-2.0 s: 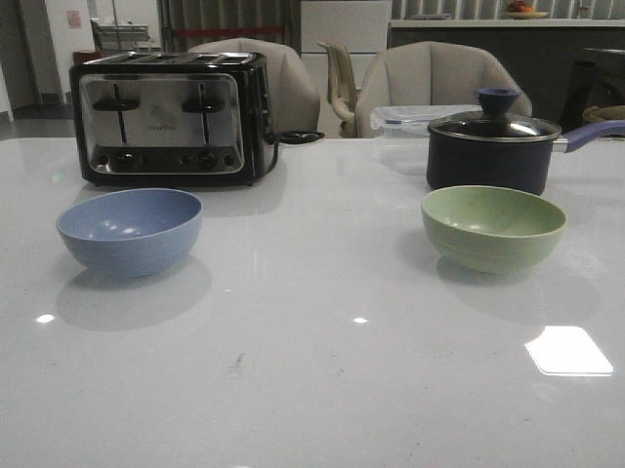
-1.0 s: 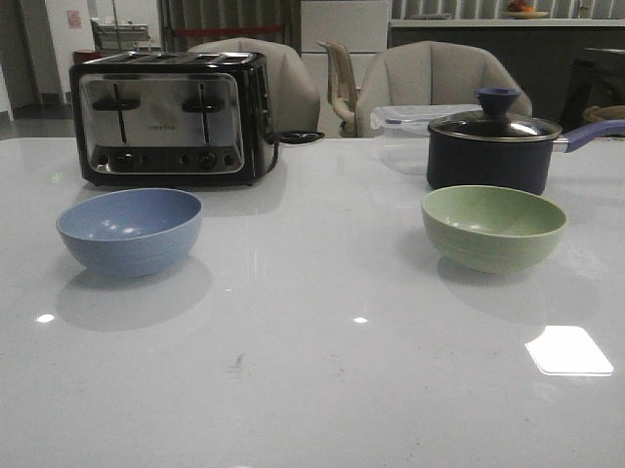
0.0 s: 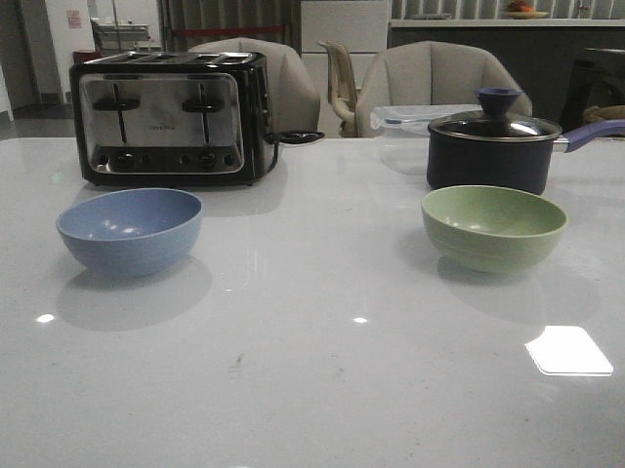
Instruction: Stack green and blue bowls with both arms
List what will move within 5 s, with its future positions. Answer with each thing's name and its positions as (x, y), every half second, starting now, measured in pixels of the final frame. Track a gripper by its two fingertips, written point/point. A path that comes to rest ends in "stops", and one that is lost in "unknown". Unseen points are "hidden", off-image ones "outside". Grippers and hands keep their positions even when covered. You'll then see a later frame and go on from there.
green bowl: (494, 229) (494, 229) (494, 229) (494, 229) (493, 229) (475, 202) (396, 195) (313, 279) (309, 298) (308, 306) (308, 306)
robot's right gripper: outside outside outside (585, 166)/outside (532, 225)/(579, 232) (543, 223)/(562, 226) (425, 153)/(442, 152) (357, 278)/(374, 274) (335, 239)/(380, 232) (479, 153)/(525, 142) outside

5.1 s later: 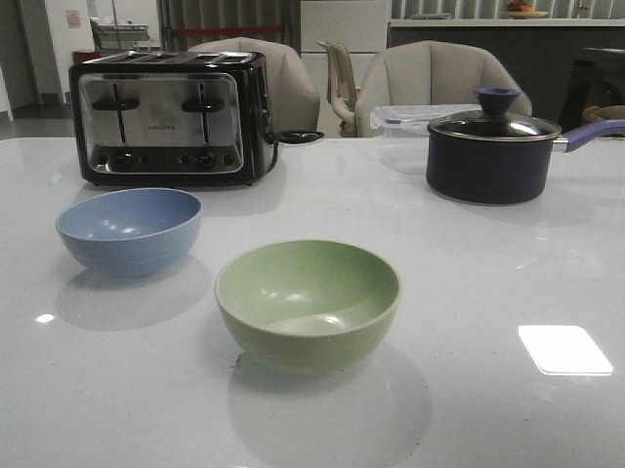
blue bowl: (129, 232) (129, 232) (129, 232) (129, 232) (151, 205) (221, 114) (255, 181) (289, 247) (307, 283) stops
robot's left gripper: outside outside (38, 205)/(91, 211) (70, 234)/(107, 240) (66, 215)/(79, 217) (167, 114)/(178, 114) (255, 198)/(266, 199) (243, 259)/(280, 266) (186, 124)/(236, 124) outside outside

